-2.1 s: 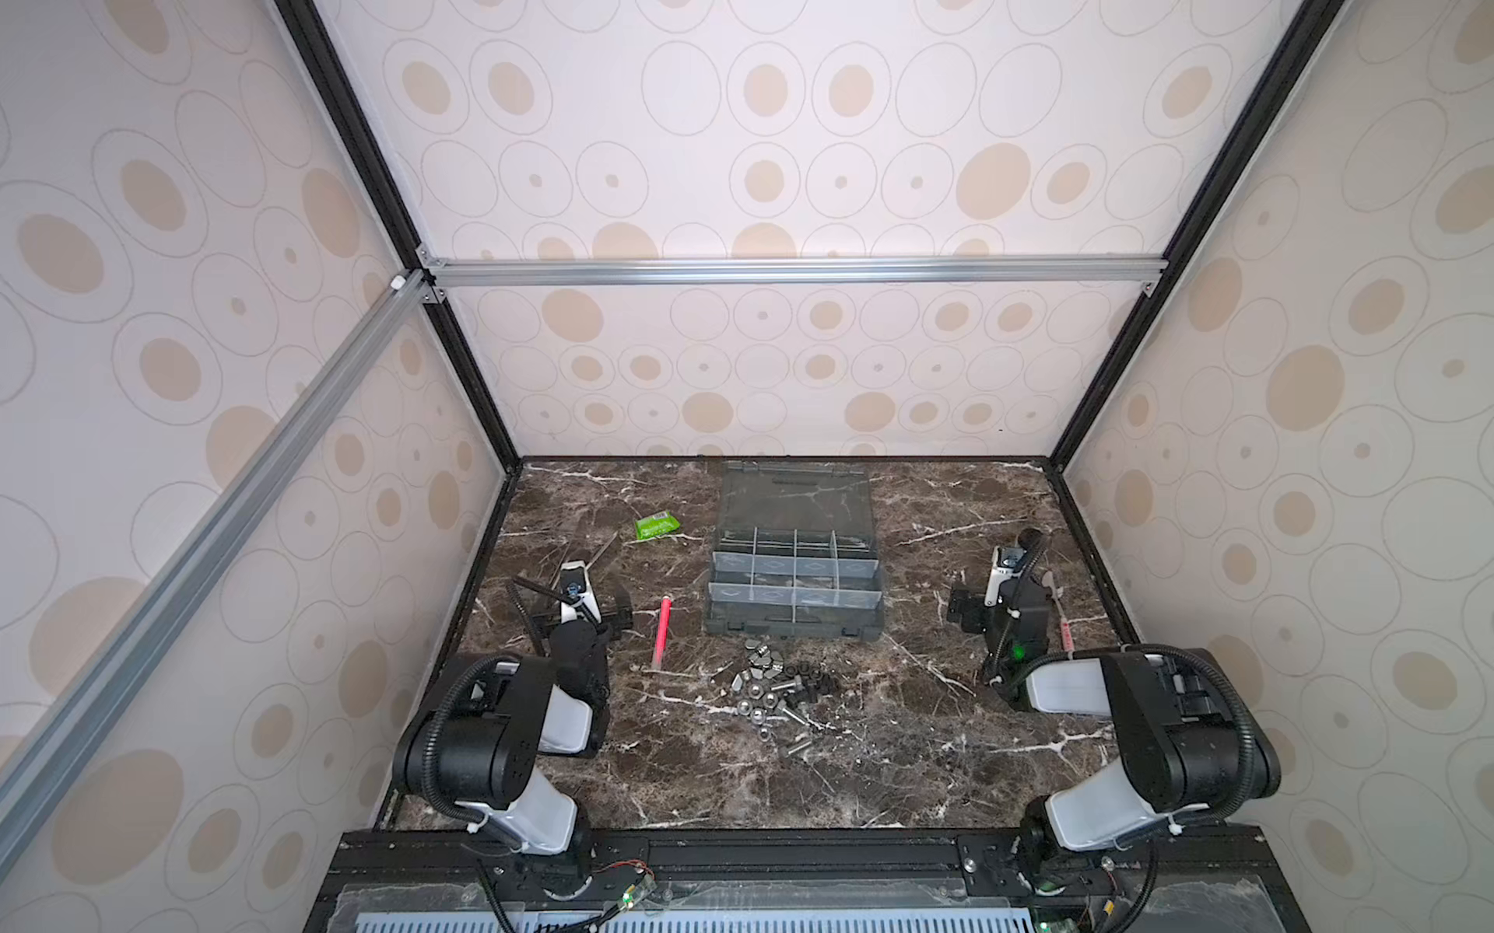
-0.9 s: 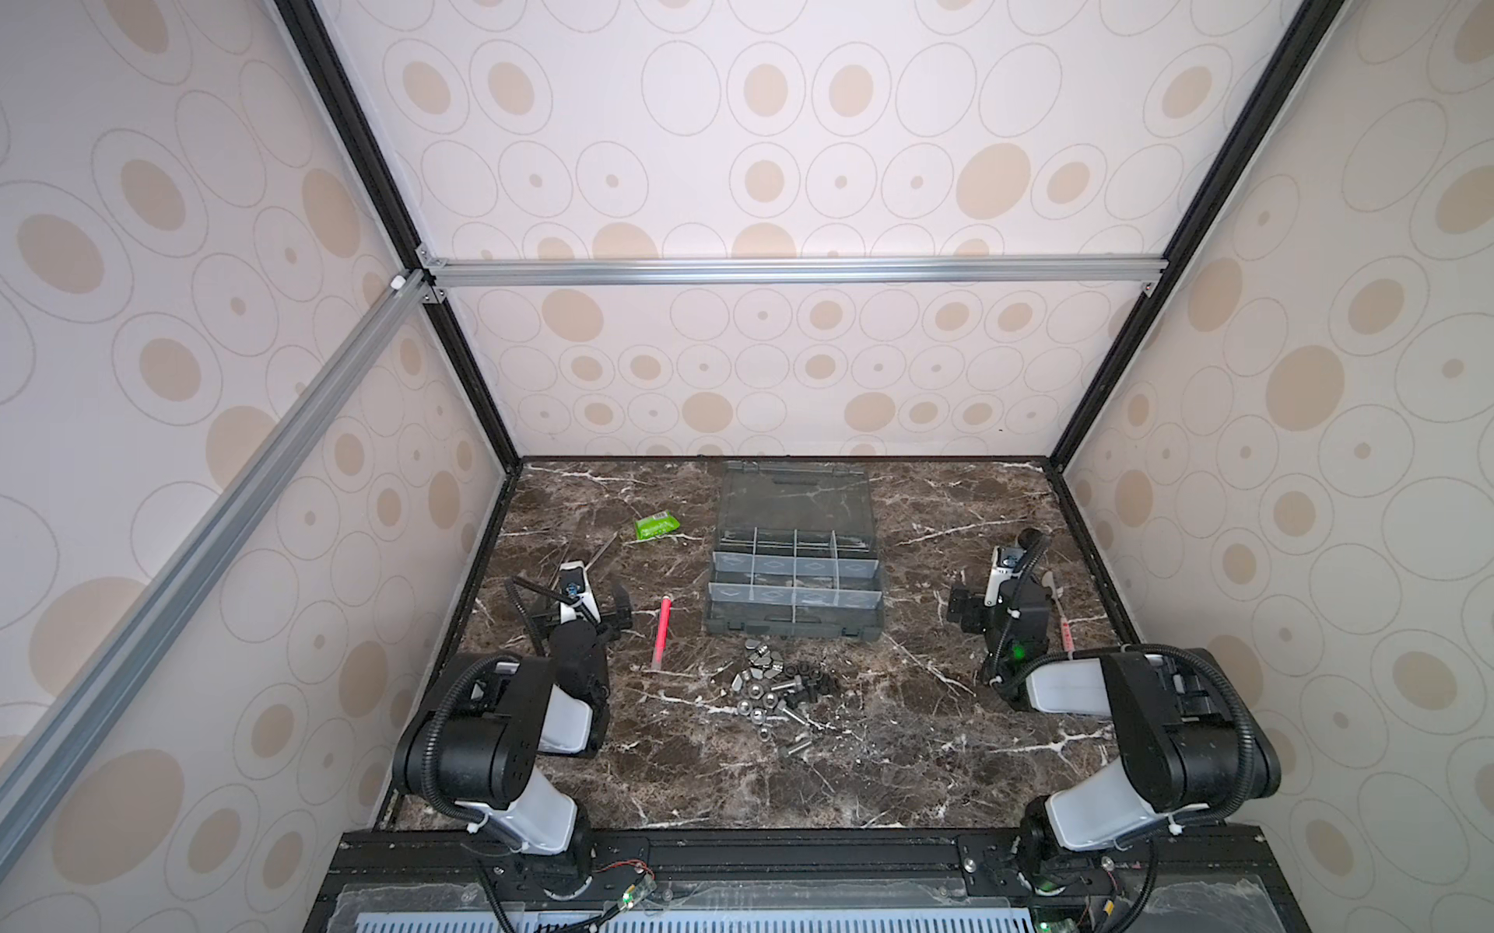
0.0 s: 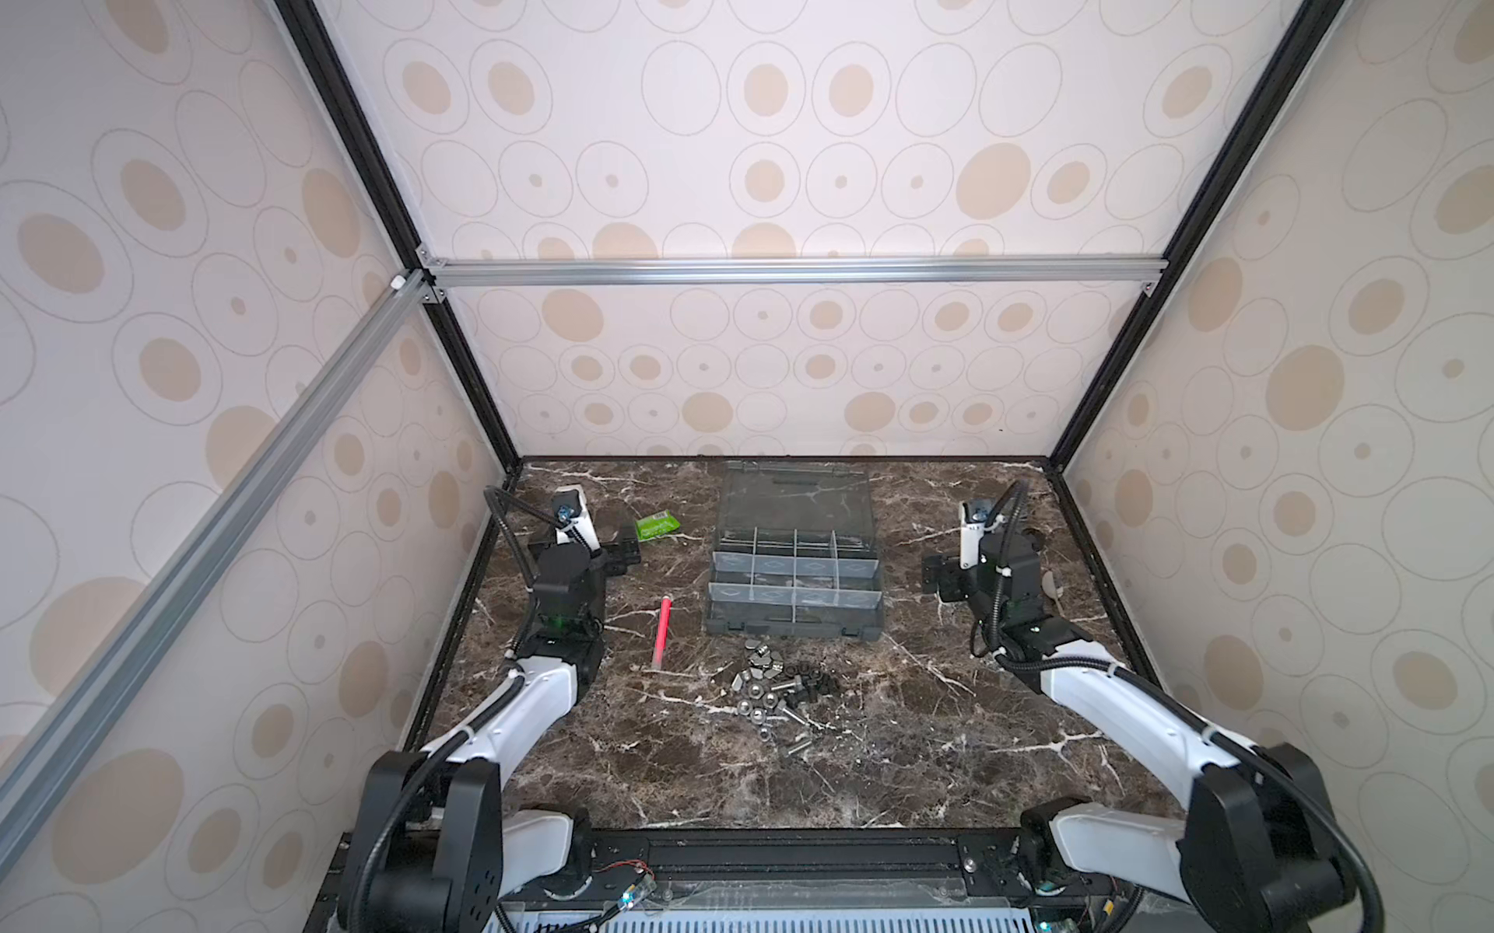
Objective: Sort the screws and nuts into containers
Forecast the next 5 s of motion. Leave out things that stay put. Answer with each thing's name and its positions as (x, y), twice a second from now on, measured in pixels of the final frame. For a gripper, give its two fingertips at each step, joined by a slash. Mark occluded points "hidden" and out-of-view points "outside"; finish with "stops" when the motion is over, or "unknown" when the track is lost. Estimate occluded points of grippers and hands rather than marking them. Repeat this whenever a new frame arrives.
left gripper: (640, 543)/(640, 562) (684, 604)/(682, 637) (712, 630)/(706, 660) (740, 656)/(730, 683) (756, 673)/(744, 698) (755, 674)/(741, 700) (754, 675)/(741, 700) (754, 679)/(742, 700) (754, 681)/(744, 696) (756, 671)/(748, 685) (759, 644)/(753, 658)
right gripper: (922, 562)/(924, 588) (889, 611)/(896, 648) (886, 628)/(892, 665) (882, 645)/(887, 683) (881, 657)/(886, 695) (883, 661)/(888, 699) (885, 663)/(889, 703) stops

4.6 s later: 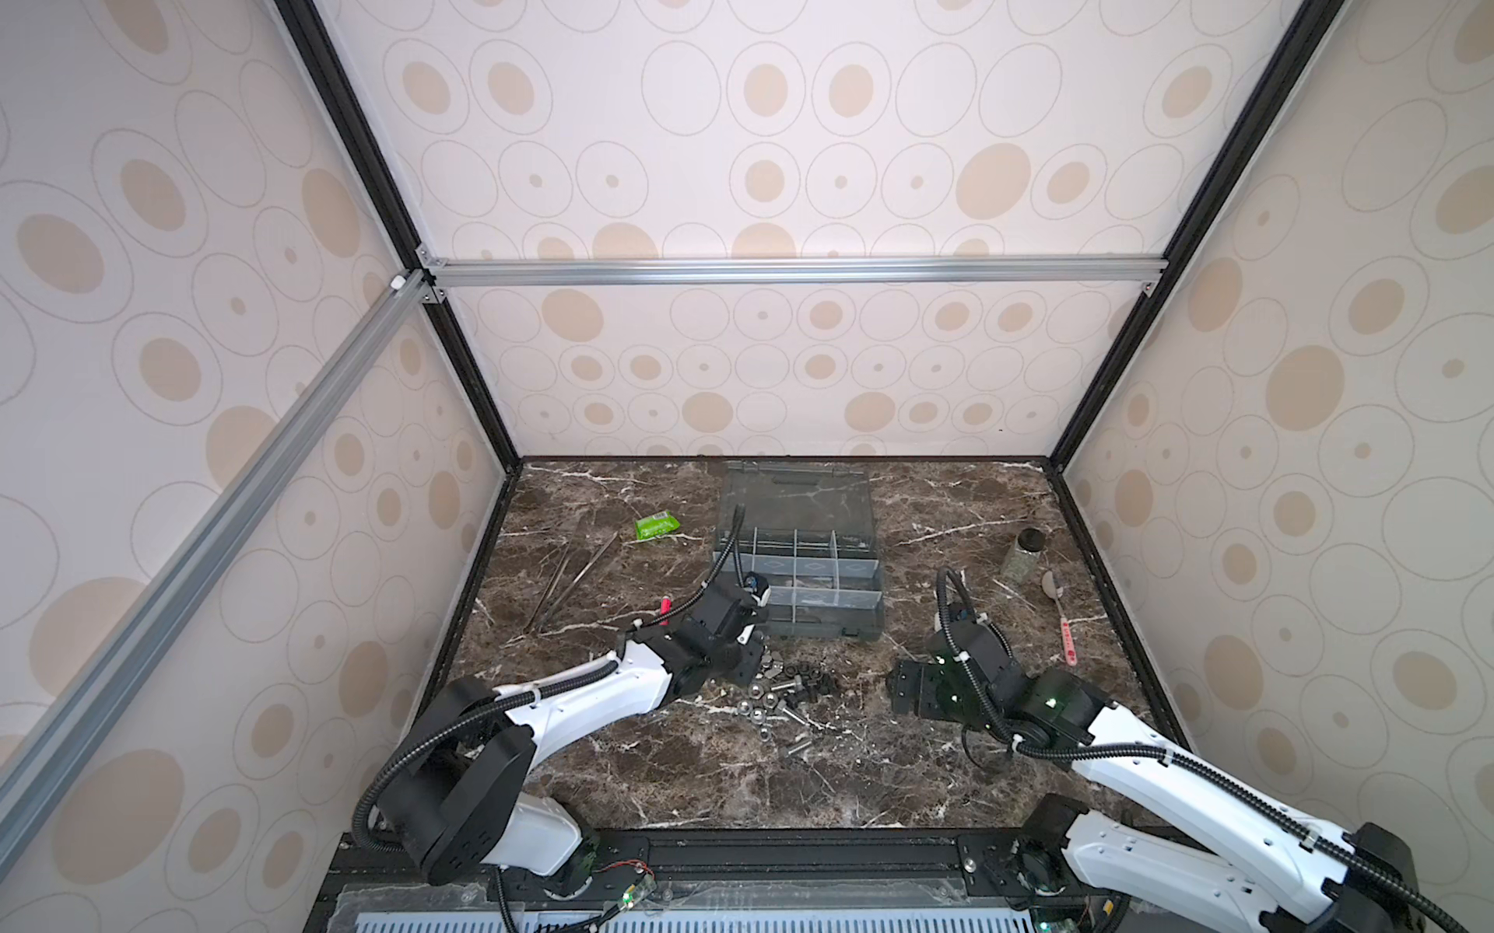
left gripper: (756, 667)/(749, 681) (760, 636)/(755, 650) (764, 612)/(759, 628) (761, 605)/(755, 629) (741, 603)/(737, 629) (710, 619)/(708, 648) (689, 645)/(687, 675) (681, 652)/(679, 682) stops
right gripper: (889, 672)/(892, 711) (888, 673)/(892, 713) (886, 675)/(891, 714) (882, 674)/(886, 714) (861, 665)/(865, 703) (804, 657)/(815, 689) (756, 652)/(771, 679) (736, 651)/(752, 673) stops

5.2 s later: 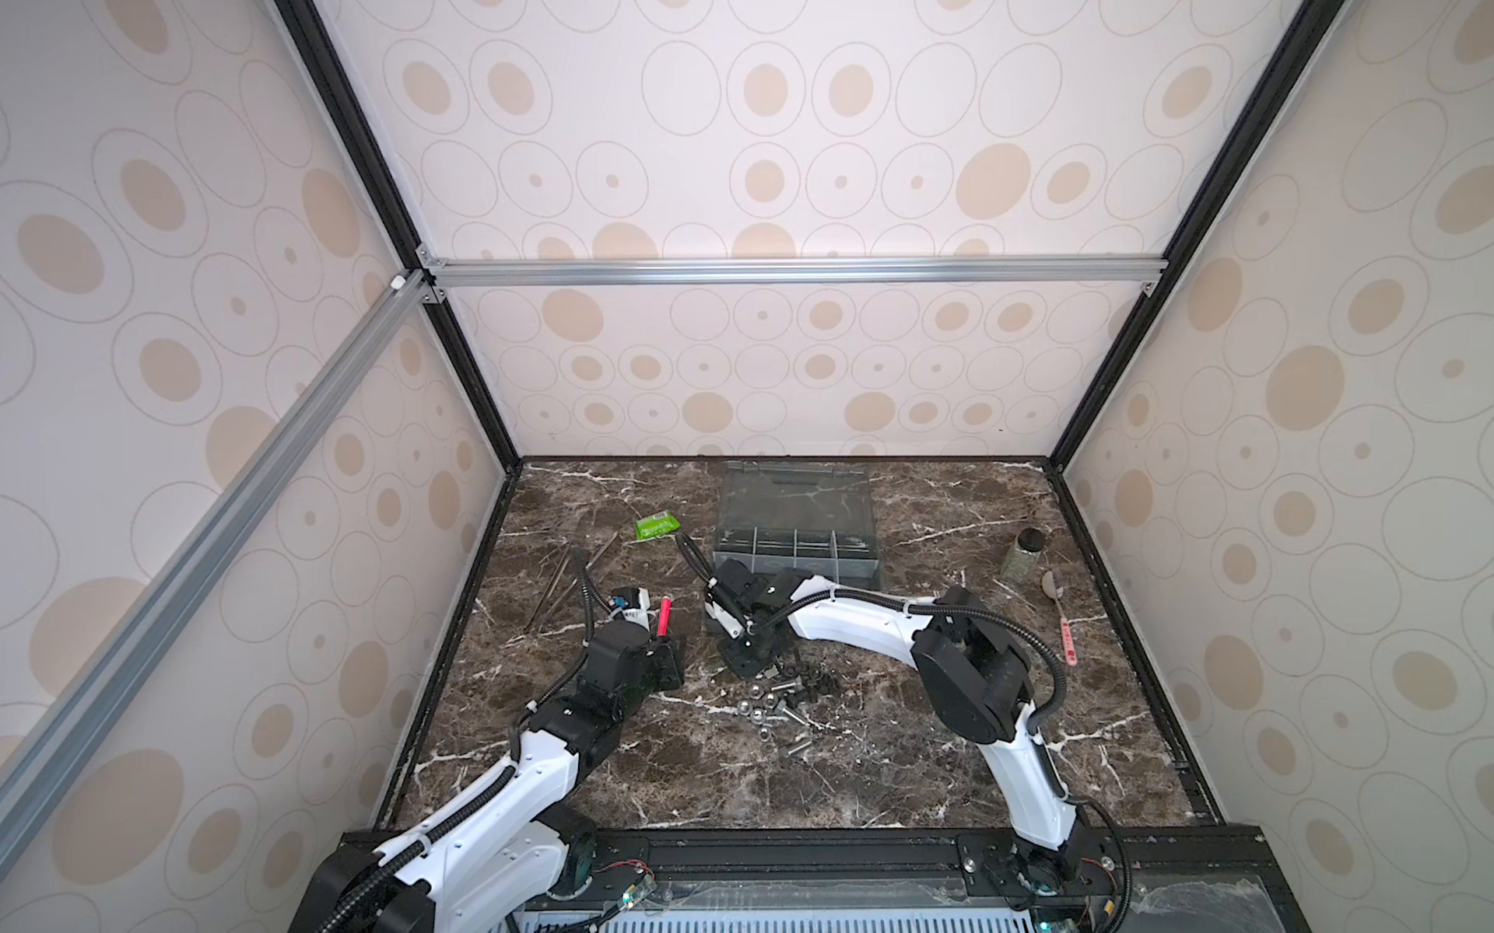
left gripper: (684, 655)/(682, 686) (681, 659)/(679, 690) (680, 662)/(677, 693) (681, 662)/(679, 693) (683, 662)/(681, 693) (688, 664)/(685, 695) (704, 655)/(700, 686) (748, 648)/(744, 677) (775, 648)/(769, 675) stops
right gripper: (735, 662)/(745, 674) (740, 640)/(750, 651) (745, 621)/(754, 630) (747, 611)/(756, 620) (743, 605)/(758, 618) (748, 600)/(764, 618) (798, 613)/(811, 637) (853, 644)/(861, 671) (879, 663)/(886, 692) stops

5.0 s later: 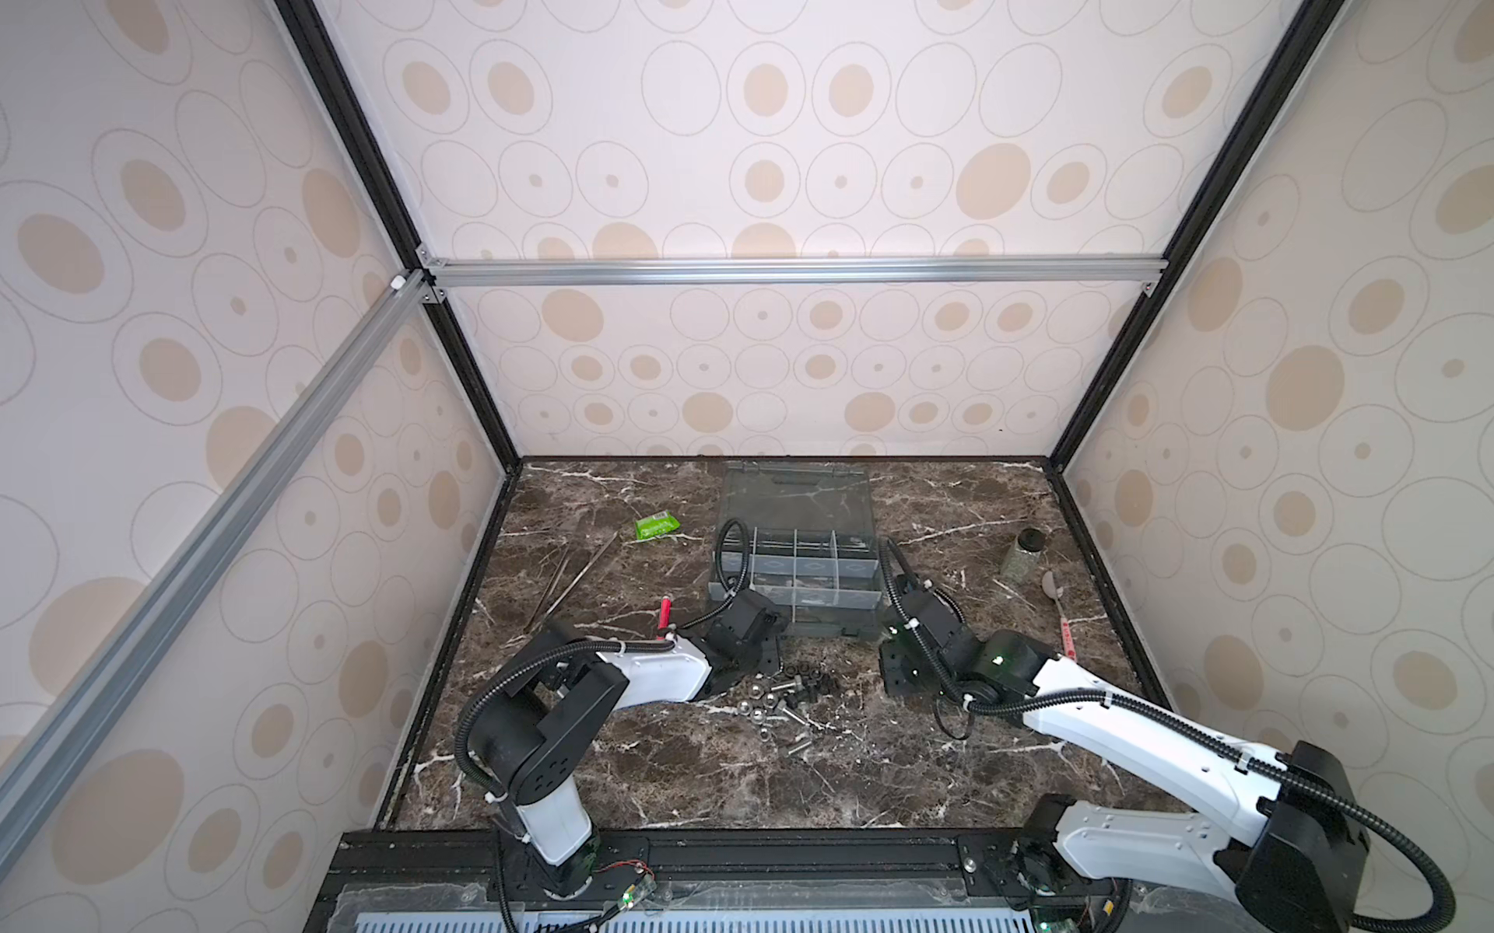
left gripper: (777, 651)/(770, 672) (775, 655)/(768, 669) (761, 667)/(756, 681) (776, 638)/(772, 652) (789, 613)/(784, 627) (789, 610)/(784, 626) (787, 603)/(782, 625) (772, 609)/(767, 634) (743, 625)/(739, 651) (712, 641)/(710, 669) (703, 651)/(700, 679)
right gripper: (880, 662)/(887, 693) (880, 662)/(887, 693) (882, 665)/(887, 695) (885, 666)/(890, 696) (892, 669)/(896, 700) (896, 671)/(900, 704) (898, 674)/(901, 706) (897, 674)/(901, 707) (862, 670)/(868, 699) (819, 665)/(826, 690) (780, 658)/(789, 681)

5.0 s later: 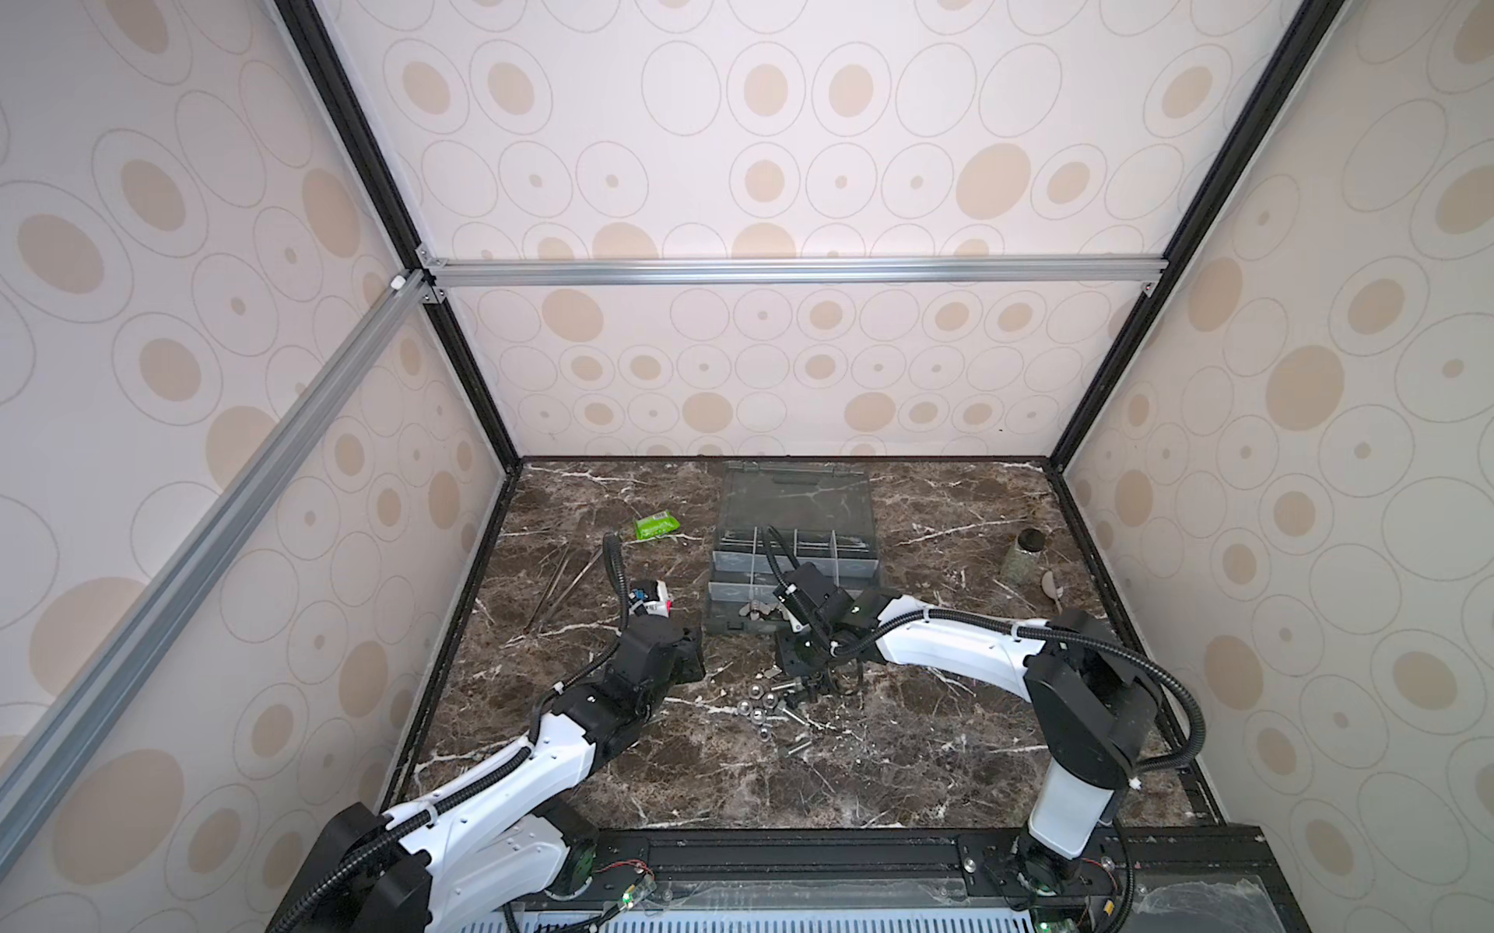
silver hex bolt: (770, 672) hidden hidden hidden hidden hidden hidden hidden (770, 611) stops
right gripper: (780, 658)/(789, 681) (766, 660)/(777, 681) (759, 662)/(773, 681) (760, 666)/(771, 681) (761, 669)/(770, 681) (759, 625)/(769, 636) (766, 604)/(775, 614) (766, 599)/(780, 614) (773, 599)/(786, 617) (786, 599)/(799, 621) (813, 613)/(824, 638)

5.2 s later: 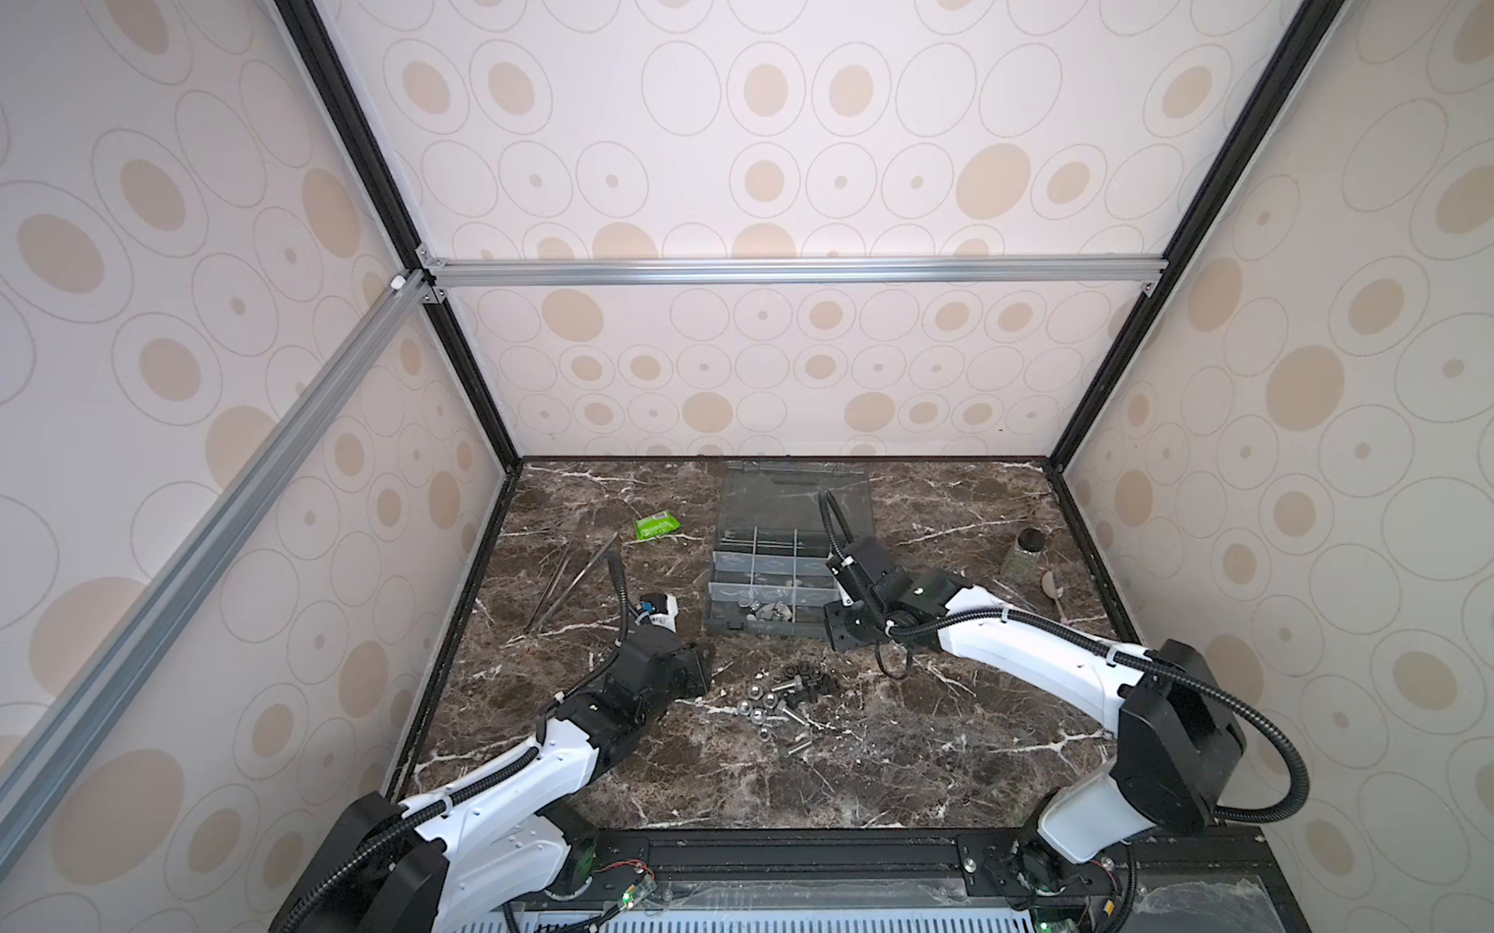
left gripper: (707, 667)/(705, 695) (719, 669)/(714, 700) (743, 679)/(736, 709) (760, 682)/(752, 710) (762, 687)/(753, 713) (761, 690)/(752, 716) stops
right gripper: (826, 623)/(836, 648) (845, 640)/(852, 666) (866, 655)/(873, 683) (878, 662)/(882, 690) (880, 667)/(884, 695) stops

